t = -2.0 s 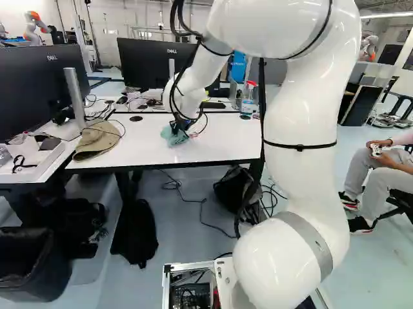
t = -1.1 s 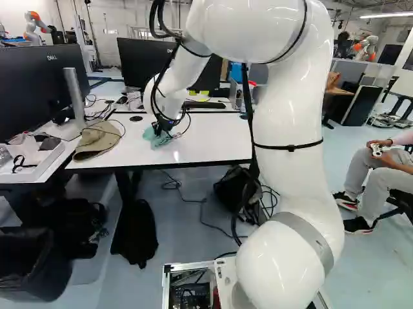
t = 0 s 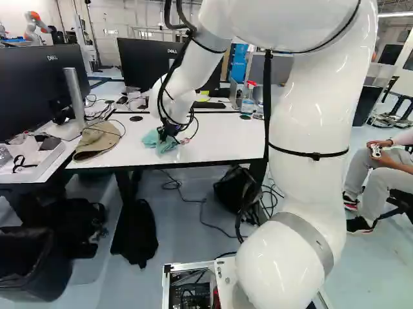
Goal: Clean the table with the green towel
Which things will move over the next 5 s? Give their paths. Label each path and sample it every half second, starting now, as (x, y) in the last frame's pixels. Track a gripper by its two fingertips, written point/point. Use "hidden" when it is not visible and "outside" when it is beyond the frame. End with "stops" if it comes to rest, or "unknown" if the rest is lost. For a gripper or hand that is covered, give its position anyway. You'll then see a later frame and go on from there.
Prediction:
green towel: (159, 141) (170, 138) (176, 135) (173, 132) (167, 134) (162, 137) (164, 141) (172, 141) (180, 138) (185, 134) (186, 130)
robot's right gripper: (163, 143)/(168, 142) (174, 141)/(178, 140) (180, 137)/(184, 136) (177, 133)/(181, 133) (169, 134)/(173, 133) (163, 139)/(167, 138) (166, 143)/(170, 142) (175, 144)/(179, 143) (184, 141)/(188, 140) (190, 136)/(193, 136) (189, 132)/(193, 132)

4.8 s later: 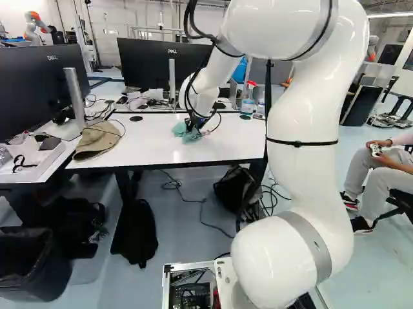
green towel: (187, 132) (184, 128) (178, 126) (171, 125) (164, 126) (161, 129) (166, 131) (175, 130) (184, 130) (194, 131) (200, 131)
robot's right gripper: (190, 134)/(193, 133) (187, 130)/(190, 129) (181, 126)/(184, 126) (173, 125)/(177, 125) (165, 126)/(168, 126) (163, 130)/(166, 129) (169, 131)/(172, 131) (177, 128)/(181, 127) (186, 128)/(190, 127) (196, 129)/(200, 129) (205, 131)/(209, 130)

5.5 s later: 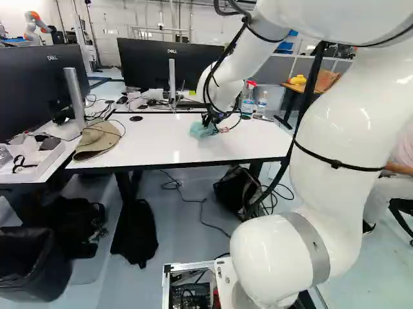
green towel: (203, 130) (197, 120) (186, 114) (178, 111) (168, 110) (160, 113) (151, 119) (148, 125) (148, 128) (150, 131) (151, 134)
robot's right gripper: (205, 129)/(209, 128) (198, 120)/(202, 119) (189, 111)/(193, 111) (180, 109)/(183, 108) (170, 108)/(174, 108) (161, 112)/(165, 112) (152, 118)/(156, 117) (149, 124)/(153, 123) (150, 127)/(154, 126) (152, 133)/(156, 132) (153, 136)/(157, 135)

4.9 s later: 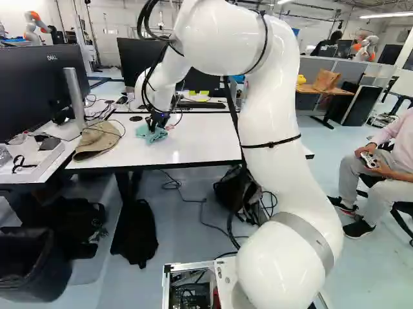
green towel: (151, 133) (152, 137) (159, 137) (169, 135) (175, 132) (176, 129) (169, 129) (163, 130) (158, 131) (157, 135) (161, 138)
robot's right gripper: (153, 135)/(157, 135) (153, 140)/(157, 139) (163, 140)/(166, 139) (172, 139)/(176, 138) (179, 135)/(183, 135) (179, 131)/(182, 130) (173, 128)/(176, 128) (165, 129)/(168, 128) (159, 133)/(163, 132) (158, 138)/(162, 137) (163, 141)/(168, 140)

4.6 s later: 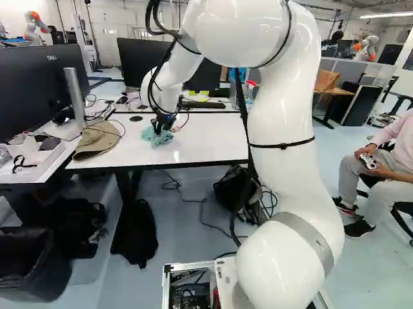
green towel: (157, 136) (162, 138) (171, 136) (175, 131) (177, 129) (185, 129) (194, 129) (202, 131) (203, 130) (206, 127) (215, 124)
robot's right gripper: (159, 138)/(163, 138) (165, 141)/(169, 140) (175, 139)/(178, 138) (178, 134)/(182, 134) (178, 131)/(182, 131) (186, 128)/(190, 128) (195, 127)/(199, 127) (204, 130)/(208, 130) (204, 130)/(208, 130) (206, 126)/(210, 126) (215, 123)/(219, 123)

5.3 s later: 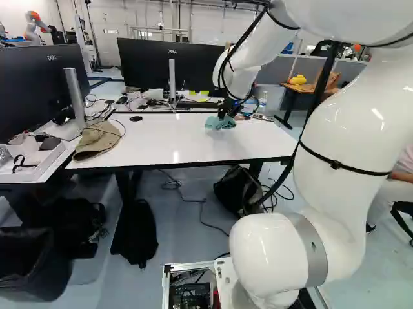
green towel: (220, 123) (227, 120) (232, 118) (234, 114) (234, 115) (232, 127) stops
robot's right gripper: (220, 122)/(225, 122) (228, 120)/(232, 120) (232, 117)/(236, 117) (234, 114)/(238, 114) (234, 112)/(238, 112) (228, 110)/(245, 112) (224, 109)/(245, 111) (217, 111)/(239, 112) (211, 113)/(233, 114) (209, 116)/(232, 117) (207, 120)/(231, 121)

